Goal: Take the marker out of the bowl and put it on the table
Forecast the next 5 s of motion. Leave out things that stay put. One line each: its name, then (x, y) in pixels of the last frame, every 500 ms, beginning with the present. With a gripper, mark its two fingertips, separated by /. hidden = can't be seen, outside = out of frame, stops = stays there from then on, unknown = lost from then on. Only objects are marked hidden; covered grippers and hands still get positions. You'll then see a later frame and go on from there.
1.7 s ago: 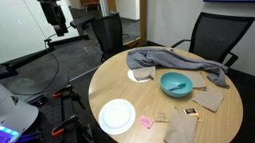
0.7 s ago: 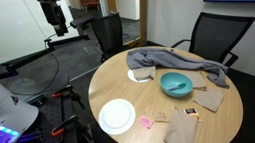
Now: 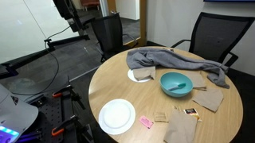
gripper: (79, 31)/(82, 29) (104, 25)/(104, 23) (133, 21)/(126, 19) (155, 29)/(143, 26) (158, 31)/(146, 28) (171, 31)/(156, 28) (174, 42)/(160, 38) (173, 51)/(160, 44) (176, 58)/(163, 51) (178, 68)/(165, 60) (178, 76)/(166, 68)

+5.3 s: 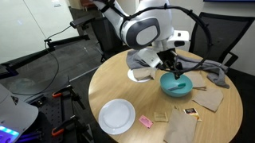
marker with green cap: (177, 87) (177, 87) (177, 87) (177, 87) (177, 87) (177, 87) (177, 85) (178, 81) (174, 76) (164, 69) (155, 67)
gripper: (177, 78)/(165, 69) (177, 80)/(165, 71) (179, 83)/(168, 74) (179, 86)/(168, 77) (179, 88)/(169, 79) (178, 89)/(168, 80) (175, 88)/(171, 84) (178, 84)/(177, 82) (177, 74)/(176, 73) (166, 69)/(164, 68) (153, 66)/(151, 65)

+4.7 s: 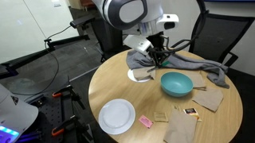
marker with green cap: (158, 67) (153, 67) (147, 66) (140, 65) (133, 63) (126, 63) (120, 68) (121, 73) (123, 78) (122, 81) (122, 81)
gripper: (160, 67)/(158, 66) (150, 65)/(148, 65) (151, 66)/(148, 65) (153, 64)/(150, 64) (139, 57)/(136, 57) (126, 62)/(124, 62) (121, 67)/(119, 67) (121, 71)/(119, 71) (123, 77)/(122, 78) (126, 78)/(121, 78) (129, 65)/(117, 68)

